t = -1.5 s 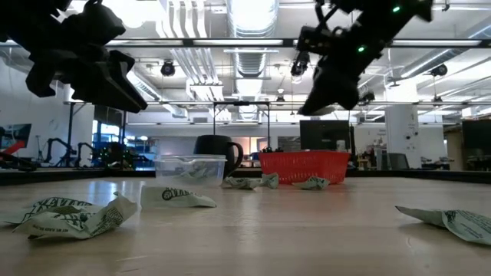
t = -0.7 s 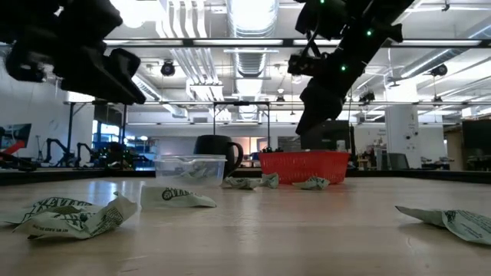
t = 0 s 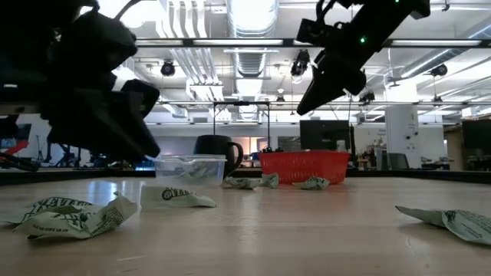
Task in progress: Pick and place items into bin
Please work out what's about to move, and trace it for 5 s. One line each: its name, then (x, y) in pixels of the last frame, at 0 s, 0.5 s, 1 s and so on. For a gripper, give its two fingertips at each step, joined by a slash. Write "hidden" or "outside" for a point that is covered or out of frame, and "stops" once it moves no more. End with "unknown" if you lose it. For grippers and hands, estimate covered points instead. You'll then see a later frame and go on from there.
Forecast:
crumpled paper with logo: (177, 197) (177, 197) (177, 197) (177, 197) (176, 197) (177, 186) (181, 159) (186, 132) (188, 133) (189, 142) (186, 166)
robot's left gripper: (153, 153)/(140, 157) (158, 157)/(145, 157) (151, 178)/(132, 179) (168, 193)/(142, 197) (166, 200)/(149, 204) (155, 193)/(153, 193) (174, 139)/(174, 139) (176, 125)/(176, 125) (176, 146)/(176, 146) (179, 143)/(178, 144) (179, 140)/(177, 146)

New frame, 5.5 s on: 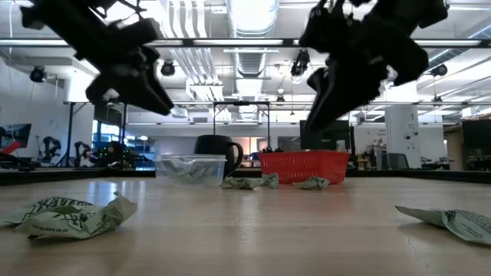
crumpled printed paper: (311, 183) (311, 183) (311, 183) (311, 183) (311, 184) (310, 184) (310, 184) (309, 182) (309, 166) (310, 131) (317, 133)
robot's left gripper: (172, 108)/(170, 113) (155, 90)/(152, 94) (156, 91)/(152, 94) (156, 91)/(152, 94) (156, 91)/(152, 95) (156, 92)/(152, 95) (156, 92)/(152, 95) (156, 92)/(152, 95) (156, 92)/(152, 95) (153, 98)/(149, 101) (152, 102)/(149, 104)
robot's right gripper: (310, 131)/(307, 132) (319, 160)/(317, 157) (311, 161)/(309, 156) (309, 165)/(307, 158) (313, 185)/(310, 176) (312, 184)/(310, 176) (314, 189)/(313, 182) (313, 186)/(313, 184) (312, 170)/(311, 170) (310, 129)/(310, 129) (312, 134)/(312, 133)

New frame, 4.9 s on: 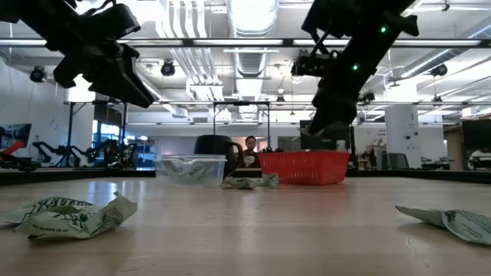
crumpled printed paper: (243, 183) (243, 183) (243, 183) (243, 183) (243, 183) (243, 183) (243, 183) (239, 183) (239, 183) (243, 180) (243, 118)
robot's left gripper: (152, 101)/(149, 104) (155, 98)/(151, 99) (188, 123)/(180, 128) (236, 126)/(229, 131) (246, 153)/(240, 157) (256, 164)/(250, 170) (257, 173)/(251, 179) (251, 181)/(245, 186) (249, 183)/(244, 187) (248, 182)/(248, 182) (255, 115)/(255, 115)
robot's right gripper: (311, 132)/(311, 132) (316, 141)/(317, 138) (307, 130)/(309, 125) (322, 107)/(322, 104) (374, 84)/(371, 84) (412, 79)/(409, 81) (412, 77)/(408, 79) (411, 76)/(407, 78) (409, 75)/(406, 77) (409, 81)/(407, 82) (409, 82)/(407, 83)

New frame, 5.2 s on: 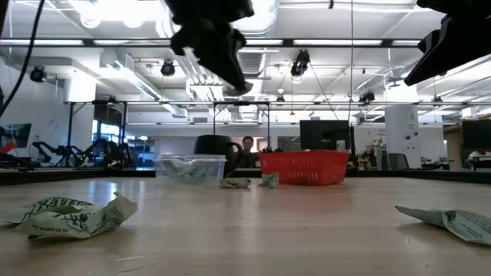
crumpled printed paper: (239, 90) (216, 127) (193, 164) stops
robot's left gripper: (246, 90)/(246, 90) (203, 136)/(203, 136) (195, 147)/(192, 148) (184, 128)/(179, 130) (161, 111)/(151, 111) (152, 124)/(141, 125) (140, 118)/(130, 118) (138, 111)/(128, 111) (139, 111)/(129, 111) stops
robot's right gripper: (410, 82)/(407, 84) (409, 82)/(406, 83) (408, 80)/(405, 82) (394, 58)/(390, 61) (416, 52)/(406, 58) (301, 76)/(298, 77) (271, 146)/(273, 144) (269, 149)/(276, 148) (270, 151)/(276, 150) (270, 158)/(277, 156) (270, 161)/(278, 159)

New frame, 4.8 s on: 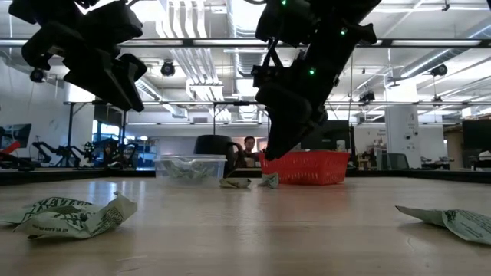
crumpled printed paper: (269, 181) (269, 181) (269, 181) (269, 181) (268, 181) (265, 181) (263, 181) (262, 181) (260, 181) (255, 177) (260, 157)
robot's right gripper: (269, 160)/(276, 158) (271, 162)/(279, 161) (269, 165)/(277, 164) (272, 171)/(281, 170) (266, 194)/(274, 191) (262, 186)/(270, 182) (261, 186)/(269, 183) (258, 185)/(269, 180) (260, 182)/(267, 179) (263, 181)/(264, 180) (266, 157)/(266, 157)

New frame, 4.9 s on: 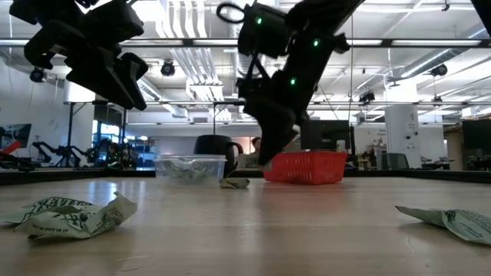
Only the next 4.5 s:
crumpled printed paper: (254, 163) (284, 142) (302, 152) hidden hidden hidden hidden hidden hidden hidden
robot's left gripper: (144, 108)/(134, 107) (144, 108)/(134, 107) (144, 108)/(134, 107) (150, 107)/(141, 106) (194, 127)/(185, 131) (244, 122)/(238, 125) (248, 138)/(238, 144) (250, 164)/(241, 172) (249, 164)/(243, 170) (255, 181)/(248, 187)
robot's right gripper: (262, 166)/(263, 166) (291, 134)/(291, 134) (308, 147)/(308, 147) (310, 149)/(314, 144) (313, 97)/(316, 96) (340, 66)/(341, 66) (382, 58)/(381, 62) (389, 46)/(385, 53) (388, 46)/(385, 53) (387, 42)/(383, 49)

